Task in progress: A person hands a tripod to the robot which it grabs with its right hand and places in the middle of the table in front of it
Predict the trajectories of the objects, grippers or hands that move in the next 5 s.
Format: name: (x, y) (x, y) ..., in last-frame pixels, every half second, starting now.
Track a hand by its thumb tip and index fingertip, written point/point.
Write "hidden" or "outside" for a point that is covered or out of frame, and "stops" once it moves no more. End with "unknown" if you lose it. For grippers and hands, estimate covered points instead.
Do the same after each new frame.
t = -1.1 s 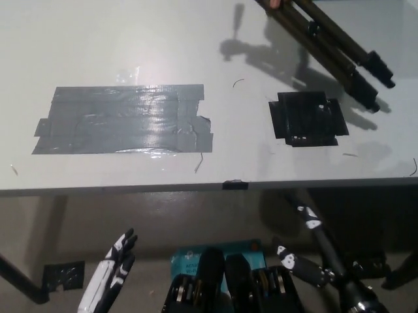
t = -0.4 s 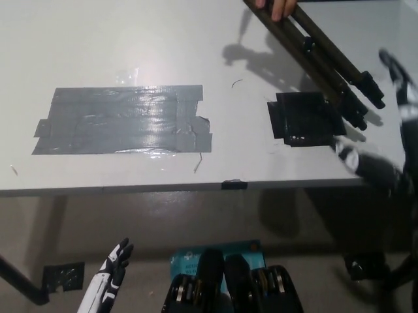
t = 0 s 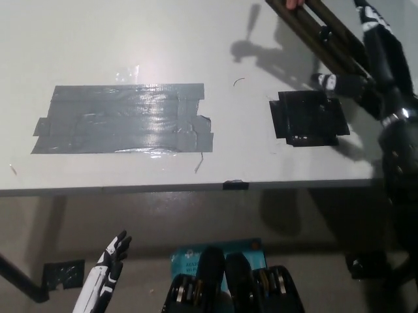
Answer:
folded bronze and black tripod: (330, 42) (332, 38) (330, 34) (322, 47) (316, 51) (311, 64) (307, 99) (308, 117) (311, 128) (312, 133) (312, 133)
left robot hand: (120, 263)/(125, 231) (119, 257)/(123, 224) (119, 257)/(123, 224) (118, 253)/(123, 220) (119, 248)/(124, 216) (120, 245)/(125, 211) (122, 243)/(127, 210) (124, 242)/(128, 210) (126, 243)/(128, 210) (126, 244)/(128, 213) (127, 249)/(128, 219)
right robot hand: (312, 79)/(353, 0) (304, 63)/(341, 0) (317, 59)/(334, 12) (305, 59)/(326, 10) (293, 61)/(312, 0) (301, 76)/(308, 28) (302, 119)/(305, 67) (293, 136)/(290, 77) (289, 133)/(281, 69) (285, 142)/(282, 61) (274, 201)/(285, 112)
human hand: (282, 0)/(274, 0) (280, 0)/(271, 0) (287, 0)/(283, 12) (268, 0)/(265, 22) (266, 0)/(261, 1) outside outside outside outside outside outside

